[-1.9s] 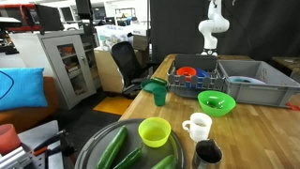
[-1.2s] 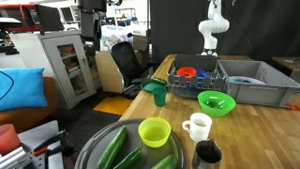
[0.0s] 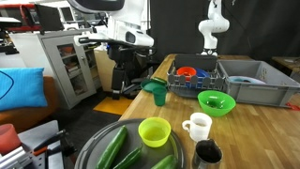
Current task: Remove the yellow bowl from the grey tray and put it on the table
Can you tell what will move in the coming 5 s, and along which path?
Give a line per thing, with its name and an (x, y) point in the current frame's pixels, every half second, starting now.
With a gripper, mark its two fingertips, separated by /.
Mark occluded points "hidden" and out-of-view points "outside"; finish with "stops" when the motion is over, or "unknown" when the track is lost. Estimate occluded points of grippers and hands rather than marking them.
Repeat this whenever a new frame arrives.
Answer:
yellow bowl: (155, 132) (155, 132) (155, 132) (155, 132) (155, 132) (155, 131) (154, 130) (158, 124) (165, 119) (171, 114) (172, 108)
gripper: (118, 99)/(119, 87) (123, 105)/(124, 93) (144, 120)/(143, 106) (152, 127)/(150, 113) (155, 125)/(154, 118) (154, 121)/(154, 120) (152, 119)/(152, 119) (153, 114)/(153, 113) (158, 109)/(158, 109) (163, 106)/(162, 106) (160, 102)/(160, 102)

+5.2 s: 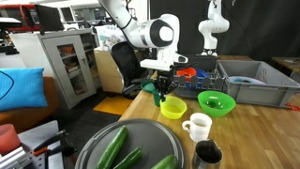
yellow bowl: (173, 107) (175, 107) (180, 104) (186, 101) (190, 98) (189, 100) stops
gripper: (163, 101)/(163, 101) (165, 101)/(164, 101) (166, 101)/(165, 101) (172, 96)/(171, 96) (179, 98)/(178, 98) (179, 101)/(178, 102) (180, 102)/(172, 104) (183, 92)/(168, 97) (184, 91)/(168, 97) (184, 88)/(167, 95) (175, 87)/(157, 94)

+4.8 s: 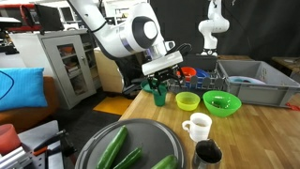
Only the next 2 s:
gripper: (180, 87)/(162, 94) (168, 87)/(149, 93) (154, 88)/(134, 93) (137, 93)/(117, 96) (136, 93)/(116, 96)

